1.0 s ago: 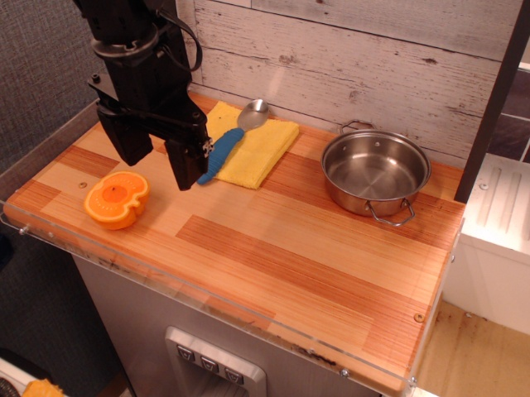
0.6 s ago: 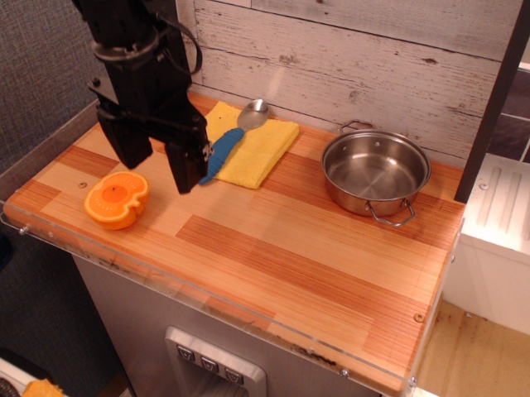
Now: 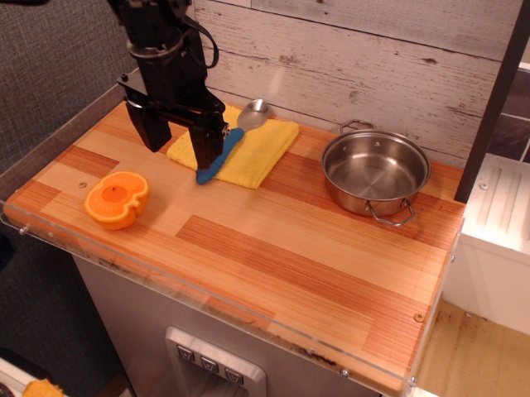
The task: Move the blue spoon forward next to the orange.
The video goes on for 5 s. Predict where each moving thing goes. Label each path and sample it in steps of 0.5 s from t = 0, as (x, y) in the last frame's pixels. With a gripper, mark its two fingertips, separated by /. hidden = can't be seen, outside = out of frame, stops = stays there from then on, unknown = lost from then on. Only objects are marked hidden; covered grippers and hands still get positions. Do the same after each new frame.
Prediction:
blue-handled metal spoon: (233, 141) (233, 141) (233, 141) (232, 141) (232, 141) (223, 127) (207, 103) (241, 175) (260, 212) (259, 229) (260, 228)
black robot gripper: (160, 147)/(206, 165) (182, 147)/(229, 162) (195, 148)/(242, 162) (200, 153)/(237, 165) (207, 156)/(230, 165) (197, 145)/(221, 154) (180, 125)/(205, 134) (212, 197)/(237, 207) (229, 231)/(254, 243) (228, 243)/(257, 258) (219, 234)/(269, 258)

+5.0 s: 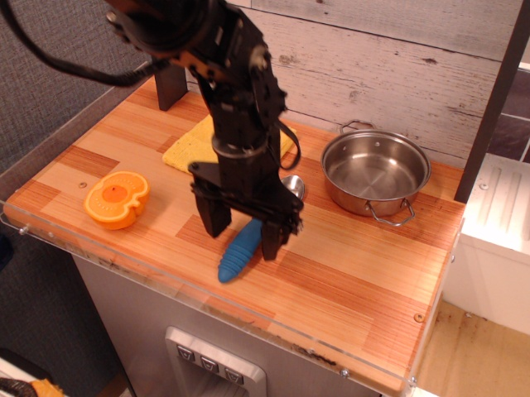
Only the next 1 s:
black robot gripper: (219, 234)/(269, 258) (177, 194)/(231, 215) (137, 171)/(190, 189)

